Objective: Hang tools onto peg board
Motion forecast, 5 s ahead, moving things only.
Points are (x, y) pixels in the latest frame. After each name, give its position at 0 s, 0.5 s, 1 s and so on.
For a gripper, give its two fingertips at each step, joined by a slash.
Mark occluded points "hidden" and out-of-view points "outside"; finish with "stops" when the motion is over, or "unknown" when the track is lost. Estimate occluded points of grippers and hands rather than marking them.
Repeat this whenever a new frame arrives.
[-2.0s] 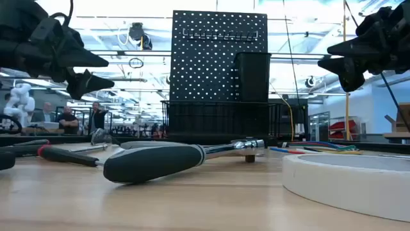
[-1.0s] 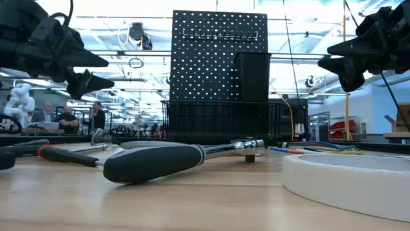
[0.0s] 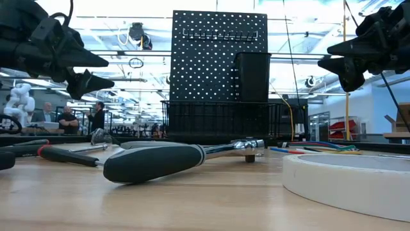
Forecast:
robot's left gripper: (113, 86)/(107, 67) (113, 86)/(107, 67) (113, 86)/(107, 66) (113, 86)/(107, 66) (114, 84)/(110, 60) (118, 68)/(115, 46) (116, 31)/(113, 12) outside outside (112, 10)/outside (102, 7)/outside
robot's right gripper: (327, 51)/(319, 63) (327, 51)/(319, 63) (327, 52)/(319, 63) (327, 52)/(319, 63) (327, 51)/(319, 63) (324, 42)/(317, 56) (325, 17)/(319, 31) outside outside outside outside

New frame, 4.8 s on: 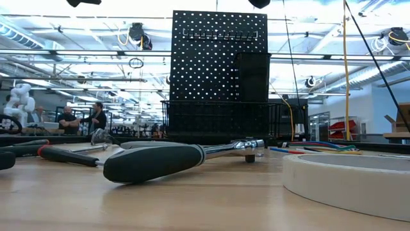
robot's left gripper: (103, 5)/outside (104, 13)/outside (101, 17)/outside (95, 27)/(84, 3) (91, 48)/(69, 16) (116, 54)/(101, 22) (130, 58)/(119, 26) (125, 58)/(113, 24) (125, 58)/(112, 24) (122, 60)/(109, 26) (119, 65)/(107, 31)
robot's right gripper: outside outside outside/(219, 22) (198, 13)/(223, 41) (266, 70)/(287, 86) outside (365, 66)/(383, 87) (336, 103)/(342, 118) (241, 57)/(229, 74) (226, 95)/(201, 92) (234, 151)/(206, 138)

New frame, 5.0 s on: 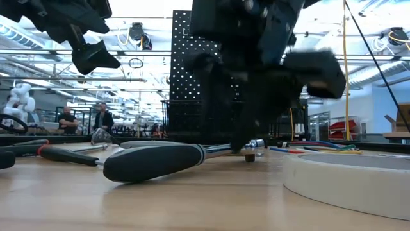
ratchet wrench with black handle: (181, 159) (191, 158) (192, 61) (192, 3) hidden hidden hidden hidden hidden hidden hidden
robot's left gripper: (119, 65)/(107, 31) (119, 65)/(108, 32) (124, 23)/outside outside outside outside outside outside outside outside outside
robot's right gripper: (234, 151)/(206, 138) (244, 165)/(239, 163) (243, 107)/(240, 106) outside outside outside outside outside outside outside outside

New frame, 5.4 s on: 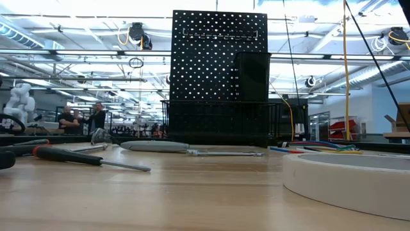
ratchet wrench with black handle: hidden hidden hidden (261, 2) (268, 17) (265, 37) (263, 50) (263, 58) stops
robot's right gripper: outside outside outside outside outside (264, 17)/(266, 18) (258, 28)/(261, 29) (258, 39)/(260, 39) (255, 41)/(263, 43) (254, 34)/(266, 38) outside

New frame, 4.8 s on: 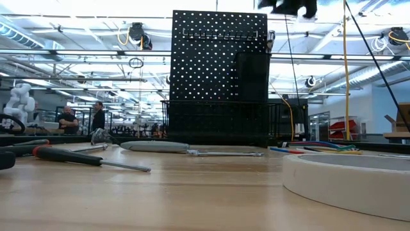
silver combination wrench: (225, 153) (225, 153) (225, 153) (225, 153) (225, 153) (225, 153) (228, 152) (229, 151) (231, 151) (237, 150) (228, 106)
robot's left gripper: outside (132, 11)/outside (117, 58)/(104, 29) (141, 74)/(130, 59) (189, 114)/(189, 107) (194, 140)/(195, 139) (193, 148)/(193, 148) (192, 156)/(192, 156) (191, 157)/(191, 157) (202, 126)/(202, 124) (193, 51)/(195, 28)
robot's right gripper: (258, 3)/(269, 9) outside outside/(197, 7) (224, 67)/(233, 78) (245, 109)/(245, 112) (231, 108)/(230, 110) (223, 128)/(222, 127) (232, 147)/(230, 145) (243, 158)/(242, 156) (246, 157)/(246, 156) (233, 98)/(233, 98)

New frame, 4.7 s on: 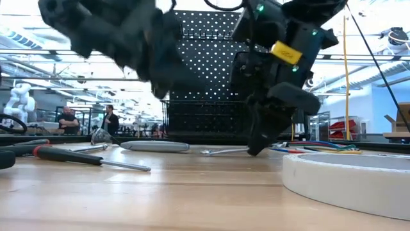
silver combination wrench: (240, 150) (219, 78) (198, 6) (195, 8) (193, 10) hidden hidden hidden hidden hidden hidden
robot's left gripper: (205, 84)/(205, 76) (188, 39)/(190, 7) (186, 6)/outside (180, 19)/outside (179, 22)/(178, 2) (179, 17)/(179, 15) (182, 19)/(182, 18) outside outside outside outside
robot's right gripper: (251, 152)/(251, 151) (215, 48)/(214, 48) (202, 12)/(201, 12) (200, 15)/(199, 15) (199, 18)/(199, 18) (200, 19)/(200, 19) outside outside outside outside outside

